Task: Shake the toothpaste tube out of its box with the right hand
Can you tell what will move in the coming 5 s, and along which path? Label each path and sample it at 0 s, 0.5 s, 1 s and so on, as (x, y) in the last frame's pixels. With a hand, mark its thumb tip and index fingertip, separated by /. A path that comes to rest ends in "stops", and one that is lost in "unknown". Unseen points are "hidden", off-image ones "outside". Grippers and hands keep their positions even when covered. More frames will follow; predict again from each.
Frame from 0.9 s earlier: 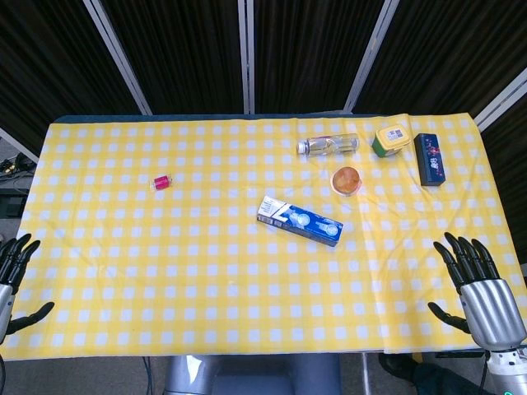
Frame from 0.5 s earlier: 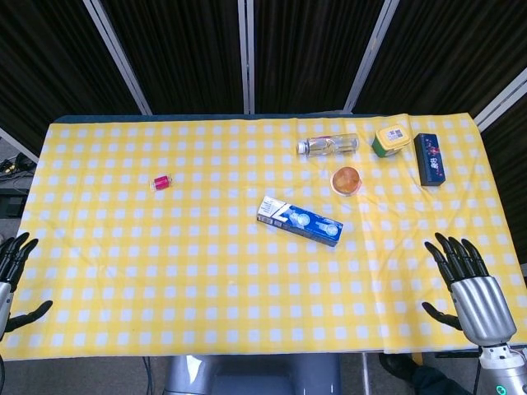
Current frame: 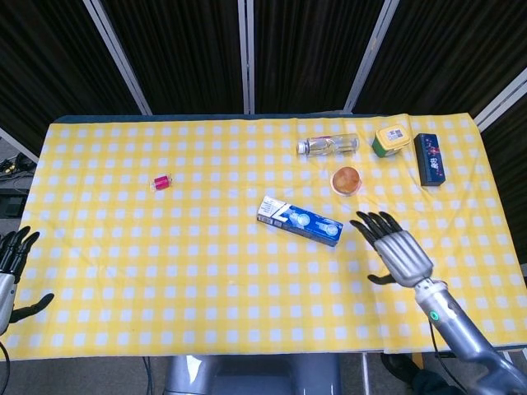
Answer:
blue and white toothpaste box: (300, 221) (300, 221) (300, 221) (296, 220) (295, 211) (293, 202) (291, 198) (313, 177) (318, 191) (287, 250) (287, 267)
blue and white toothpaste tube: hidden hidden hidden hidden hidden hidden (263, 222) (261, 213) (260, 206) stops
right robot hand: (368, 276)/(351, 221) (315, 244)/(299, 193) (306, 243)/(295, 200) (304, 236)/(294, 206) (306, 226)/(288, 196) (310, 211)/(277, 204) (311, 207)/(270, 210) (325, 192)/(294, 186) (327, 205)/(306, 186) (305, 260)/(281, 227) (317, 267)/(288, 222)

